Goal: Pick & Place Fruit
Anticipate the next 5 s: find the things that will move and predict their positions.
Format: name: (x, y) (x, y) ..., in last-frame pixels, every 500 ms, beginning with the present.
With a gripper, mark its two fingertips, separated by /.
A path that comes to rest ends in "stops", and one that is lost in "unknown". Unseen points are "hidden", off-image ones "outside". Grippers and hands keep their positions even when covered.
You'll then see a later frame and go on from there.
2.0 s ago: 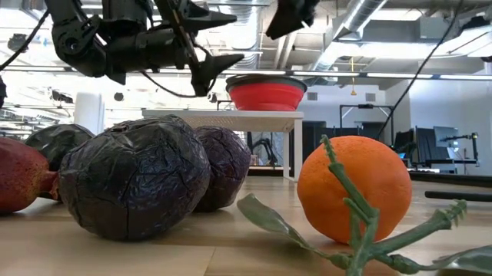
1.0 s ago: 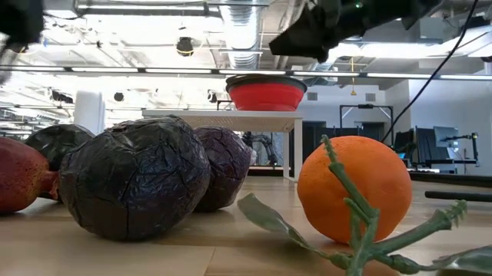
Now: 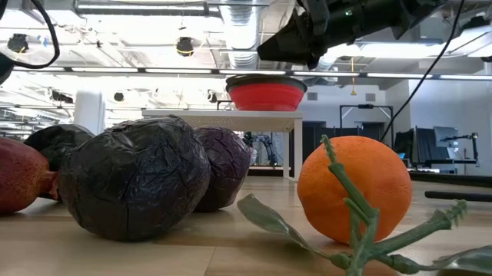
red apple: hidden (239, 50) (247, 65) (257, 84) hidden hidden hidden hidden hidden hidden hidden
dark mangosteen with green cap: (61, 161) hidden hidden (76, 159) (84, 159) (83, 159) (82, 159) (81, 159) (81, 159) (83, 159) (141, 126)
robot's left gripper: outside (150, 103)/(155, 76) (265, 54)/(274, 43) (252, 82)/(264, 74) (256, 88)/(268, 79) (258, 86)/(270, 76) (257, 81)/(271, 69) (227, 19)/outside (128, 76)/(86, 45) (128, 144)/(77, 121) (141, 170)/(110, 157)
robot's right gripper: (257, 52)/(259, 56) (309, 73)/(308, 77) (325, 70)/(326, 73) (322, 73)/(324, 76) (317, 69)/(319, 72) (317, 68)/(319, 72) (314, 66)/(317, 70) (290, 66)/(294, 71) (264, 69)/(268, 72) (262, 65)/(266, 69) (270, 71)/(273, 74)

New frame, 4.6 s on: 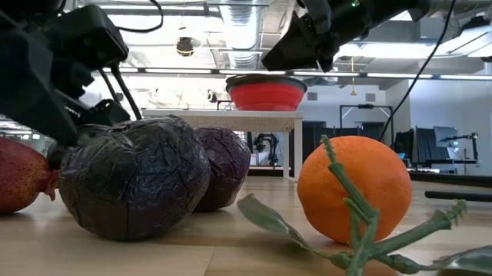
dark mangosteen with green cap: (85, 159) (162, 114) (224, 38) hidden hidden hidden (238, 52) (229, 70) (228, 70) (234, 20) (242, 29)
robot's left gripper: (123, 162)/(75, 142) (162, 162)/(146, 149) (228, 47)/(228, 22) outside outside outside (232, 47)/(234, 20) (228, 79)/(235, 58) (229, 75)/(235, 58) (239, 31)/outside (238, 13)/outside
robot's right gripper: (263, 63)/(266, 67) (282, 70)/(284, 73) (271, 90)/(275, 94) outside/(247, 19) outside outside (236, 68)/(245, 72) (223, 79)/(234, 82) (229, 91)/(242, 93) (232, 41)/(250, 44) outside

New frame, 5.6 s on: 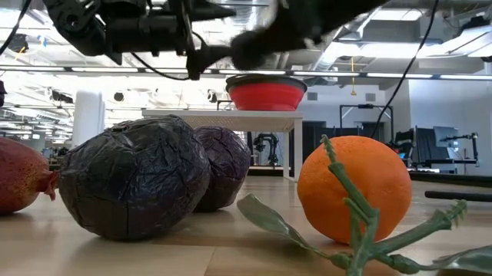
dark mangosteen with green cap: (250, 51) (306, 35) (289, 74) (293, 82) hidden hidden hidden hidden hidden hidden hidden
red pomegranate: (15, 175) (15, 175) (15, 175) (15, 175) (15, 175) (15, 175) (16, 175) (18, 174) (97, 135) (210, 40) (226, 25)
robot's left gripper: (238, 48)/(236, 14) (229, 78)/(228, 50) (228, 77)/(226, 48) (228, 77)/(226, 48) (228, 77)/(226, 47) (225, 72)/(217, 43) (128, 93)/(75, 43) (51, 175)/outside (101, 174)/(87, 162) (240, 10)/outside (234, 0)/outside
robot's right gripper: (245, 52)/(254, 53) (304, 31)/(310, 41) (284, 71)/(292, 76) (286, 82)/(296, 87) (277, 78)/(288, 83) (277, 38)/(283, 45) (275, 41)/(284, 59) (271, 41)/(279, 57) (281, 33)/(286, 49) outside outside

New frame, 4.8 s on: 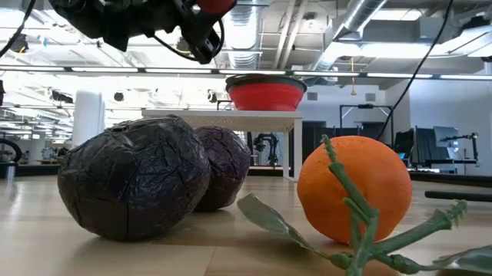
red pomegranate: (215, 2) (243, 59) (271, 117) (275, 160) (248, 176) hidden hidden hidden hidden hidden hidden
robot's left gripper: (234, 1)/outside outside (235, 80)/(228, 56) (203, 130)/(206, 109) (191, 127)/(188, 106) (196, 113)/(182, 93) (237, 151)/(244, 135) (222, 170)/(229, 162) (224, 169)/(221, 164) (208, 181)/(218, 170) (206, 182)/(215, 174)
robot's right gripper: outside outside (274, 80)/(266, 93) (259, 178)/(269, 186) (242, 179)/(256, 188) (283, 172)/(287, 166) (321, 150)/(330, 146) (309, 147)/(318, 144) (312, 145)/(320, 142) (310, 144)/(319, 142) (307, 142)/(316, 140)

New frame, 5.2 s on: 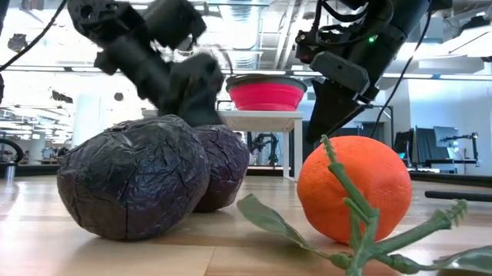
robot's left gripper: (223, 160)/(231, 149) (245, 21)/(252, 16) (247, 63)/(255, 63) (242, 71)/(254, 72) (237, 39)/(250, 37) (192, 24)/(176, 16) outside outside outside (235, 37)/(235, 34) (240, 42)/(246, 35)
robot's right gripper: (307, 142)/(317, 140) (299, 142)/(310, 140) (294, 140)/(306, 139) (294, 140)/(306, 139) (295, 140)/(306, 139) (273, 126)/(283, 126) (259, 114)/(271, 115) (258, 113)/(269, 115) (259, 113)/(270, 115) (285, 130)/(293, 129) (282, 130)/(292, 129)

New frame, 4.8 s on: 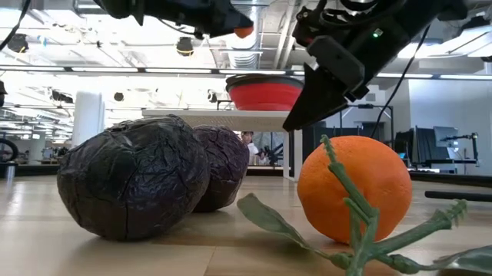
small orange fruit: (243, 29) (244, 59) hidden hidden hidden hidden hidden hidden hidden hidden hidden
wrinkled purple passion fruit: (210, 169) (210, 169) (210, 169) (210, 169) (210, 169) (210, 169) (210, 169) (217, 168) (229, 136) (243, 66) hidden
wrinkled black passion fruit: (135, 178) (135, 178) (135, 178) (135, 178) (135, 178) (135, 178) (135, 178) (125, 178) (103, 179) (98, 179) (98, 179)
robot's left gripper: (247, 27)/(253, 23) (242, 59)/(248, 53) (248, 75)/(255, 70) (244, 79)/(255, 73) (235, 26)/(241, 13) (196, 52)/(192, 32) (149, 85)/(140, 63) (145, 84)/(135, 62) (142, 82)/(131, 58) (144, 76)/(133, 53) (147, 74)/(137, 53)
robot's right gripper: (286, 129)/(295, 128) (277, 131)/(289, 131) (276, 131)/(288, 130) (276, 130)/(288, 130) (261, 106)/(272, 109) (224, 34)/(224, 65) (225, 21)/(206, 72) (197, 155)/(183, 157) (211, 140)/(209, 137) (226, 43)/(237, 48) (254, 74)/(265, 74)

